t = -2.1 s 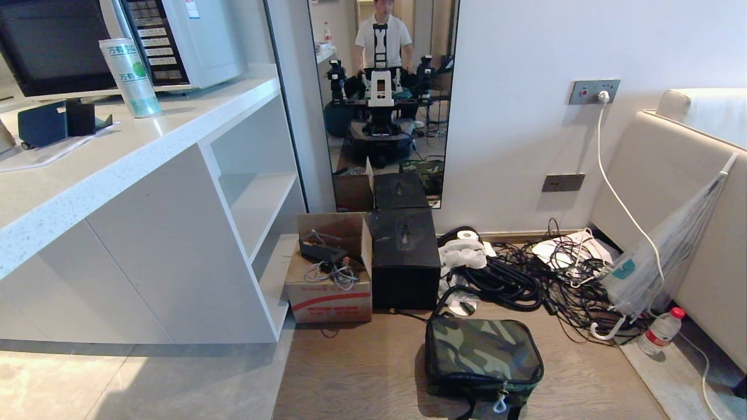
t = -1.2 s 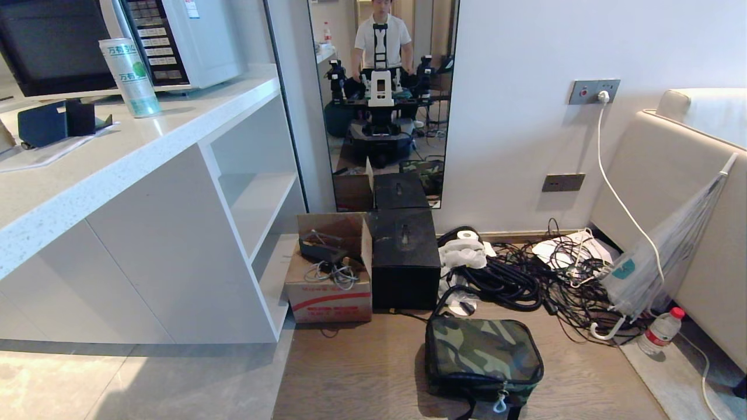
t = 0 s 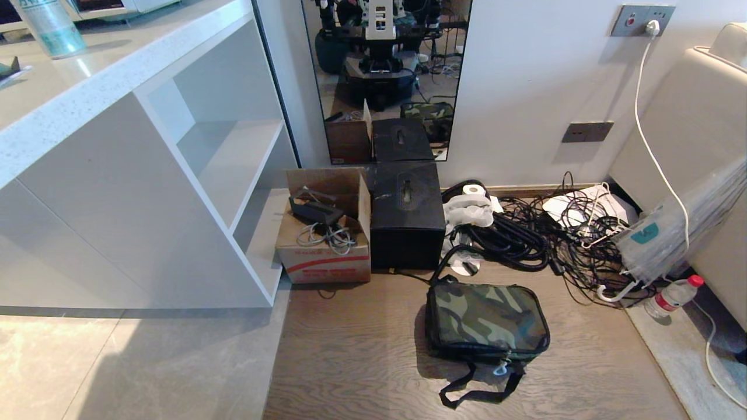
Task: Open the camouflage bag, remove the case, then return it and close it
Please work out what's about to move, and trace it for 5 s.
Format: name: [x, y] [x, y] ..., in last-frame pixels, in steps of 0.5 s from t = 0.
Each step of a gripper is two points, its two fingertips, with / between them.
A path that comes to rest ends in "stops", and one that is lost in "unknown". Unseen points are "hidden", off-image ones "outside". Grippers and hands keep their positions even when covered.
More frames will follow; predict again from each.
camouflage bag: [487, 324] [490, 306] [493, 290] [500, 276] [507, 262] [514, 248] [523, 237] [530, 228] [530, 224] [530, 220] [530, 217]

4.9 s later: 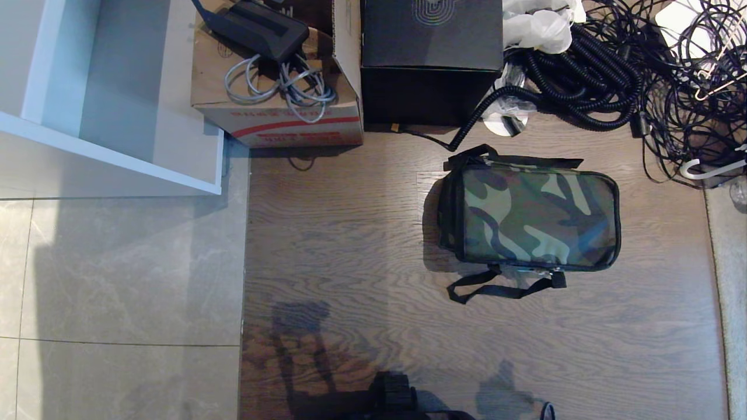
robot's right gripper: outside outside [675, 314]/[677, 314] [568, 301]/[584, 304] [531, 302]/[563, 308] [519, 275]/[557, 280] [521, 275]/[550, 280] [533, 280]/[534, 280] [536, 286]/[538, 286] [527, 293]/[552, 292] [520, 270]/[555, 273]

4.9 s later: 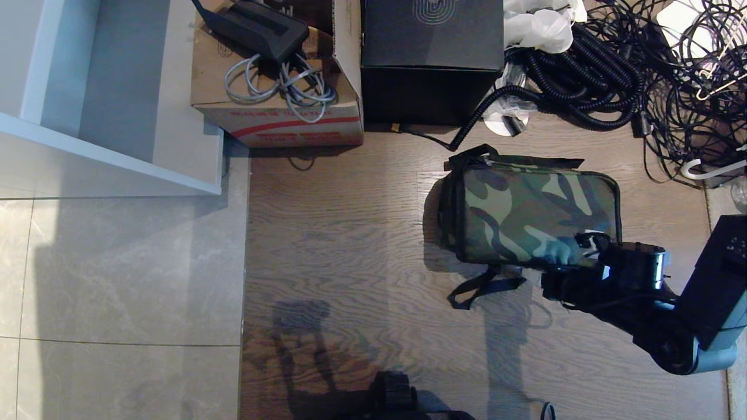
camouflage bag: [530, 217] [530, 217] [530, 217] [530, 217] [531, 217] [532, 216] [533, 216] [530, 218] [512, 211] [497, 207] [496, 211]
black case with handle: hidden hidden hidden hidden hidden hidden hidden hidden [509, 218] [492, 214] hidden
robot's right gripper: [522, 275]/[555, 277] [520, 267]/[553, 273] [535, 271]/[536, 271] [541, 284]/[542, 284] [571, 291]/[572, 290] [599, 282]/[600, 282] [609, 282]/[610, 282] [589, 289]/[590, 289] [534, 280]/[535, 280] [518, 274]/[519, 274] [533, 321]/[534, 321]

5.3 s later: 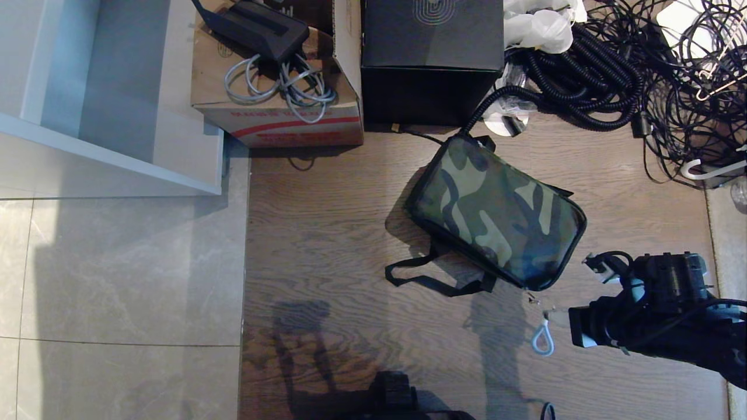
robot's right gripper: [549, 322]/[550, 322] [573, 320]/[574, 320] [585, 307]/[586, 307] [597, 274]/[598, 274] [611, 246]/[613, 246] [619, 213]/[620, 214] [606, 220]/[629, 223] [573, 257]/[603, 266] [541, 257]/[569, 277] [533, 263]/[562, 284] [535, 262]/[549, 273]

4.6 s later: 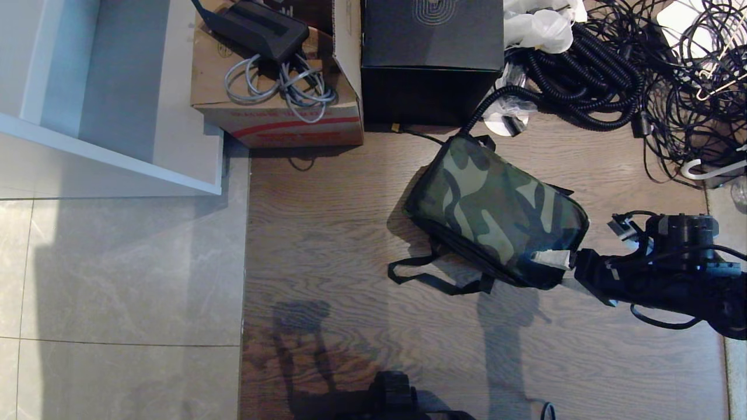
camouflage bag: [497, 213] [496, 209] [495, 205] [495, 201] [511, 187] [519, 179] [525, 174] stops
robot's right gripper: [533, 263]/[562, 285] [537, 264]/[546, 272] [545, 251]/[546, 252] [573, 194]/[573, 195] [619, 148]/[622, 152] [631, 126]/[646, 142] [633, 125]/[658, 145] [657, 112]/[688, 134] [670, 115]/[698, 139] [640, 167]/[660, 197] [564, 234]/[600, 263]

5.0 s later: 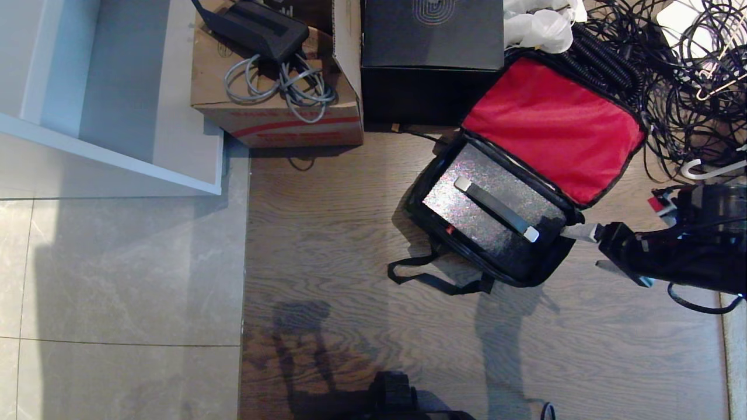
camouflage bag: [524, 171] [514, 180] [503, 188] [496, 199] [495, 201] [494, 209] [493, 219] [493, 228] stops
black case with handle: [494, 211] [494, 211] [494, 211] [494, 211] [493, 211] [492, 218] [491, 226] [490, 234] stops
robot's right gripper: [564, 234]/[600, 263] [533, 262]/[576, 287] [521, 267]/[563, 291] [527, 274]/[548, 287] [534, 289]/[535, 290] [532, 315]/[533, 315] [530, 329]/[532, 330] [514, 321]/[543, 331] [494, 285]/[533, 273] [477, 272]/[517, 241] [480, 245]/[524, 219]

